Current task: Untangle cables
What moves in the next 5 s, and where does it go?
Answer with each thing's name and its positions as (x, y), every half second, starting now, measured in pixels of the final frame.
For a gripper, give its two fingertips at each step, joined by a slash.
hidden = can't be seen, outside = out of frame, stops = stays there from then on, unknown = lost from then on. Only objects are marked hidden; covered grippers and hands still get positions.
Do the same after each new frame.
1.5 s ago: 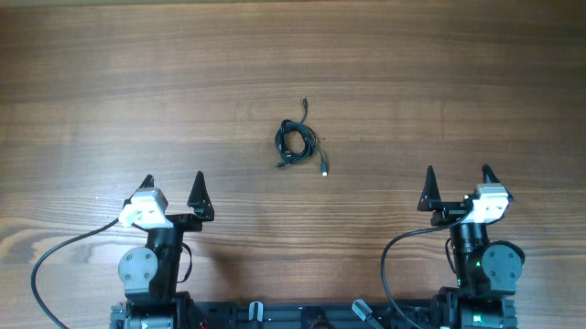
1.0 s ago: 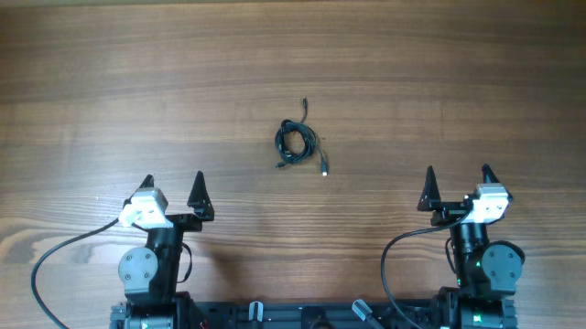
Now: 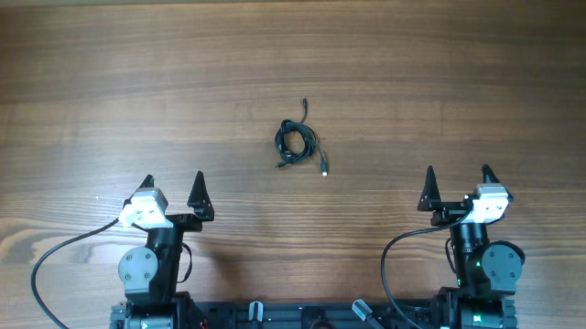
black cable bundle: (298, 143) (298, 143) (298, 143) (298, 143) (298, 143) (299, 147) (278, 168) (265, 182) stops
robot's left gripper: (152, 176)/(198, 173) (156, 173)/(202, 172) (164, 142)/(209, 142) (244, 102)/(286, 106) (271, 125)/(294, 128) (284, 143)/(286, 143) (261, 154)/(262, 155) (237, 151)/(278, 163) (237, 202)/(266, 176) (241, 203)/(257, 182) (249, 199)/(250, 199)

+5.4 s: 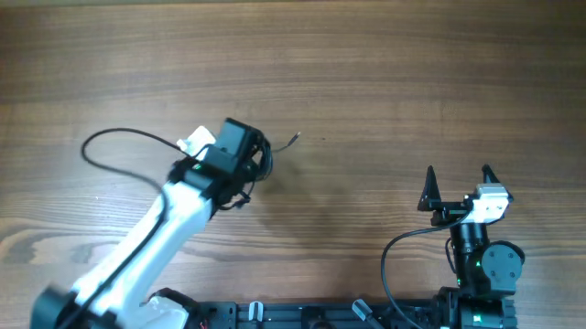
black cable bundle: (255, 164) (257, 158) (259, 158) (262, 165) (267, 166) (276, 171) (285, 177) (298, 180) (311, 182) (292, 189) (290, 193)
robot's left gripper: (235, 169)/(235, 169) (238, 166)/(239, 165) (246, 176)/(247, 176) (260, 189)/(260, 188) (251, 171)/(251, 171) (249, 173)/(250, 173) (267, 173)/(267, 173) (267, 169)/(267, 169) (296, 178)/(296, 178) (270, 184)/(271, 184) (276, 188)/(277, 188)
robot's right gripper: (431, 168)/(482, 166) (411, 172)/(438, 171) (381, 190)/(400, 179) (326, 214)/(336, 198) (295, 213)/(312, 195) (310, 192)/(324, 184) (329, 173)/(332, 175) (327, 176)/(327, 176) (317, 171)/(317, 172) (325, 167)/(339, 160) (302, 195)/(303, 193)

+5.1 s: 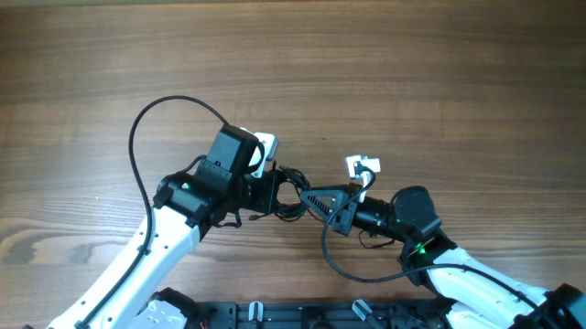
black cable bundle: (290, 194) (294, 195) (296, 195) (296, 197) (299, 196) (300, 195) (301, 193) (302, 193) (304, 195) (306, 203) (306, 205)
robot's left gripper: (275, 187)/(276, 187) (259, 155)/(286, 165) (276, 178)/(291, 188) (291, 183)/(303, 177) (293, 192)/(306, 184) (294, 191)/(307, 184) (304, 185)/(304, 185) (261, 174)/(270, 168) (254, 163)/(270, 161) (266, 154)/(282, 152) (283, 167)/(289, 166)
robot's right gripper: (303, 193)/(303, 193) (306, 191)/(307, 191) (310, 194)/(310, 194) (311, 194)/(311, 193) (313, 192)/(313, 191) (313, 191)/(314, 191) (314, 190)/(314, 190) (315, 183)/(315, 182) (321, 193)/(321, 192) (323, 201)/(323, 200) (323, 202)/(323, 201)

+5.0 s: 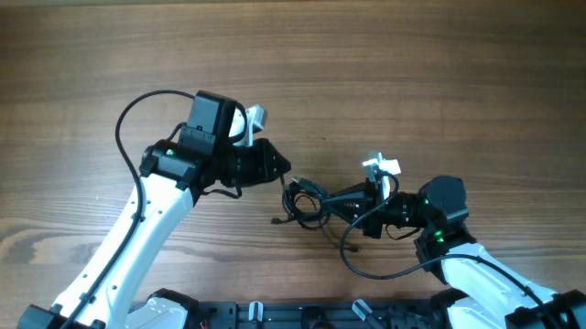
black cable bundle: (306, 205) (307, 203) (311, 186) (316, 186) (319, 187) (315, 188) (313, 228) (320, 239) (305, 205) (288, 174) (285, 159)
robot's left gripper: (283, 167)/(289, 166) (283, 173)/(284, 173) (268, 171)/(268, 170) (302, 173)/(303, 173) (308, 181)/(326, 184) (260, 163)/(304, 172) (277, 189)/(305, 220) (306, 205)/(317, 242) (310, 211)/(310, 212) (268, 166)/(270, 167) (270, 156)/(272, 156)
robot's right gripper: (323, 202)/(323, 201) (324, 199)/(324, 198) (329, 182)/(329, 181) (329, 178)/(330, 178) (330, 178)/(330, 178) (327, 185)/(327, 184) (329, 223)/(329, 222) (336, 232)/(336, 231) (336, 225)/(332, 210) (323, 202)/(330, 189) (290, 204)/(302, 192)

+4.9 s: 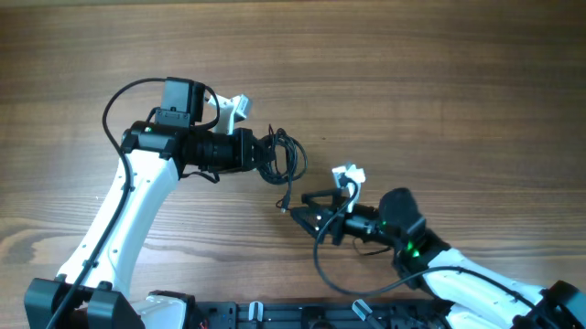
black cable bundle: (282, 160) (296, 154) (294, 159) (311, 165) (311, 168) (300, 163) (275, 130) (274, 133) (260, 132) (269, 138) (279, 144)
robot's left gripper: (270, 156)/(271, 156) (284, 150)/(286, 150) (282, 152)/(284, 152) (303, 167)/(305, 168) (306, 179)/(307, 180) (302, 180)/(303, 181) (260, 129)/(261, 129) (268, 132)/(269, 132) (264, 144)/(265, 145) (259, 138)/(260, 139) (285, 159)/(285, 160)
robot's right gripper: (290, 210)/(302, 197) (294, 194)/(297, 191) (299, 194)/(299, 193) (306, 184)/(306, 184) (310, 179)/(310, 179) (312, 179)/(312, 179) (307, 106)/(308, 106) (272, 128)/(272, 128) (278, 135)/(278, 135) (277, 143)/(277, 143) (278, 144)/(283, 141)

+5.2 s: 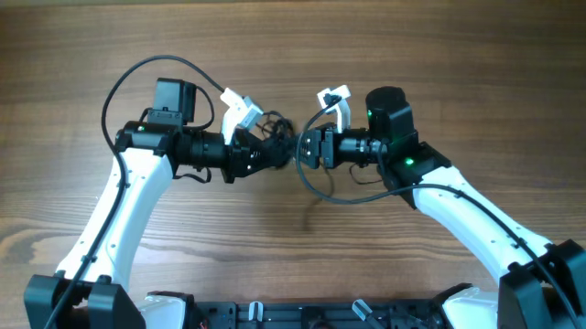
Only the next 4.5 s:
black cable bundle: (279, 144) (262, 141) (244, 137) (227, 133) (251, 142) (259, 151) (240, 136) (234, 138) (234, 134) (266, 138)
robot's left gripper: (280, 155)/(280, 156) (238, 133)/(239, 133) (239, 134)/(239, 133) (228, 137)/(229, 136) (252, 149)/(252, 149) (255, 156)/(256, 157) (242, 135)/(243, 135) (237, 133)/(237, 132) (237, 135)/(238, 134) (260, 148)/(261, 148)
robot's right gripper: (284, 145)/(298, 140) (287, 179)/(302, 158) (251, 206)/(275, 177) (276, 183)/(276, 183) (315, 154)/(316, 154) (323, 169)/(362, 168) (288, 193)/(314, 166) (277, 195)/(293, 167) (296, 160)/(296, 160) (313, 97)/(314, 97)

